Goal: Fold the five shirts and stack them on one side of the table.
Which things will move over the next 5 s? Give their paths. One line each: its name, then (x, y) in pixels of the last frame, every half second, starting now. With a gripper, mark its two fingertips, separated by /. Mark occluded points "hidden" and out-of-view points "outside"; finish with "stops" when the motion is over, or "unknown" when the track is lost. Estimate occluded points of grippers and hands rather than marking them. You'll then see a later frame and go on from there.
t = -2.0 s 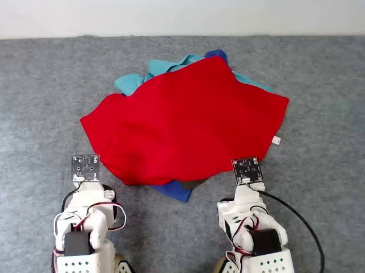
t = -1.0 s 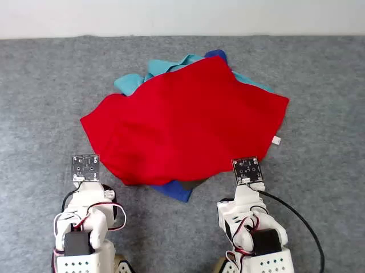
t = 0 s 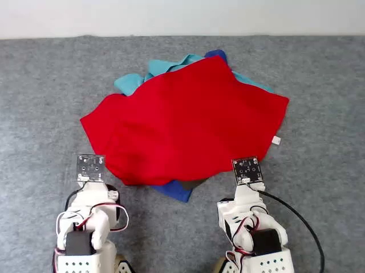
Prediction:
red shirt: (185, 124) (185, 124) (185, 124) (185, 124) (185, 124) (185, 124) (186, 124) (168, 128) (117, 136) (66, 143) (9, 189)
royal blue shirt: (167, 126) (167, 126) (167, 126) (167, 126) (167, 126) (167, 126) (166, 126) (162, 124) (154, 123) (146, 121) (146, 121)
left gripper: (98, 192)/(103, 192) (89, 178)/(93, 179) (84, 170)/(89, 171) (78, 154)/(83, 155) (114, 144)/(124, 150) (130, 143)/(155, 160) (148, 150)/(170, 163) (160, 158)/(165, 161) outside outside outside

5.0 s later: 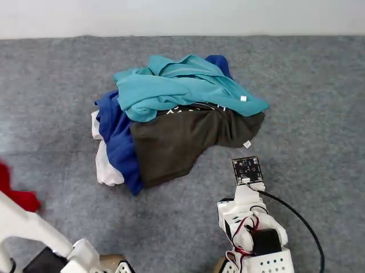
red shirt: (9, 189) (64, 182) (68, 185) (62, 183) (39, 181) (39, 181) (42, 182) (39, 181) stops
royal blue shirt: (146, 121) (146, 121) (146, 121) (146, 121) (146, 121) (146, 121) (146, 121) (146, 121) (146, 121) (146, 121) (140, 115)
left gripper: outside (3, 139)/(39, 129) (54, 163)/(95, 163) (29, 179)/(66, 179) (0, 183)/(2, 175) (0, 149)/(34, 138) (33, 185)/(72, 185) (47, 167)/(88, 168) (66, 152)/(107, 153) (101, 144)/(132, 149) (116, 139)/(124, 143)

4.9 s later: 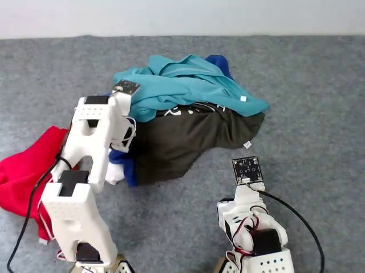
red shirt: (37, 181) (37, 181) (37, 181) (37, 181) (37, 181) (37, 181) (37, 181) (33, 180) (29, 178) (26, 177) (26, 176)
teal shirt: (186, 88) (179, 91) (173, 95) stops
dark olive printed shirt: (187, 138) (160, 128) (133, 118) (82, 149) (53, 175) (57, 183) (63, 186) (57, 187) (48, 185) (40, 184) (39, 184)
royal blue shirt: (145, 118) (118, 103) (90, 88) hidden hidden (4, 150) (22, 165) (20, 166) (12, 166) (9, 167) (9, 167)
white shirt: (117, 149) hidden hidden hidden hidden hidden (30, 191) (24, 198) (12, 200) (9, 199) (9, 199)
left gripper: (121, 148)/(128, 151) (99, 106)/(108, 107) (77, 64)/(87, 64) outside outside outside (18, 165)/(35, 166) (31, 177)/(49, 178) (31, 176)/(52, 178) (27, 160)/(56, 163) (43, 150)/(79, 149)

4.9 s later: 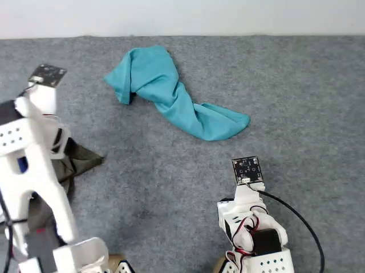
teal shirt: (173, 95) (173, 95) (173, 95) (173, 95) (173, 95) (173, 95) (173, 95) (175, 99) (180, 105) (184, 111) (188, 117)
left gripper: (37, 151)/(72, 149) (68, 149)/(109, 149) (68, 164)/(111, 167) (66, 164)/(108, 165) (64, 163)/(104, 163) stops
right gripper: (237, 199)/(242, 198) (237, 199)/(242, 198) (237, 199)/(242, 198) (241, 171)/(246, 171) (245, 144)/(250, 143) (243, 126)/(251, 123) (232, 122)/(251, 114) (229, 123)/(249, 114) (233, 123)/(246, 117) (236, 122)/(243, 119) (219, 85)/(225, 81)

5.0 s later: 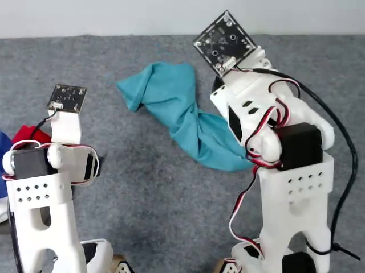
teal shirt: (188, 117) (188, 117) (188, 117) (188, 117) (186, 114) (184, 110) (178, 87) (168, 79) (156, 84) (164, 92) (186, 110)
left gripper: (63, 163)/(103, 163) (63, 163)/(103, 163) (64, 165)/(102, 168) (64, 165)/(102, 168) (64, 165)/(102, 168) (64, 165)/(102, 168) (64, 165)/(102, 168) (64, 165)/(102, 168) (64, 165)/(102, 168) (60, 164)/(98, 166) (59, 167)/(96, 170)
right gripper: (219, 85)/(225, 81) (237, 139)/(250, 132) (242, 152)/(265, 142) (244, 154)/(261, 148) (242, 144)/(253, 140) (236, 125)/(242, 123) (209, 62)/(214, 59) (184, 24)/(189, 20) (165, 9)/(169, 6) (170, 0)/(175, 0) (177, 20)/(182, 17)

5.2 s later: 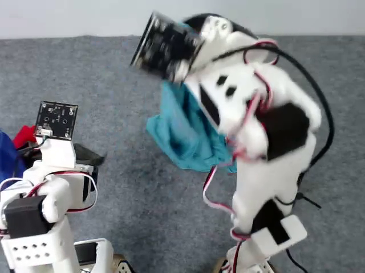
teal shirt: (195, 117) (145, 125) (173, 142) (176, 142) (177, 142) (179, 142) (179, 141) stops
left gripper: (58, 168)/(96, 171) (58, 168)/(96, 171) (62, 172)/(99, 175) (80, 162)/(114, 175) (119, 148)/(147, 164) (130, 154)/(153, 168) (136, 154)/(152, 164) (140, 153)/(151, 159) (141, 153)/(148, 157) (141, 153)/(146, 156) (141, 151)/(145, 154)
right gripper: (180, 27)/(185, 24) (147, 13)/(152, 9) (223, 100)/(228, 97) (235, 108)/(240, 105) (238, 107)/(243, 104) (243, 107)/(248, 104) (243, 107)/(248, 104) (243, 107)/(248, 104) (243, 107)/(248, 104) (244, 107)/(248, 104) (247, 107)/(252, 104)

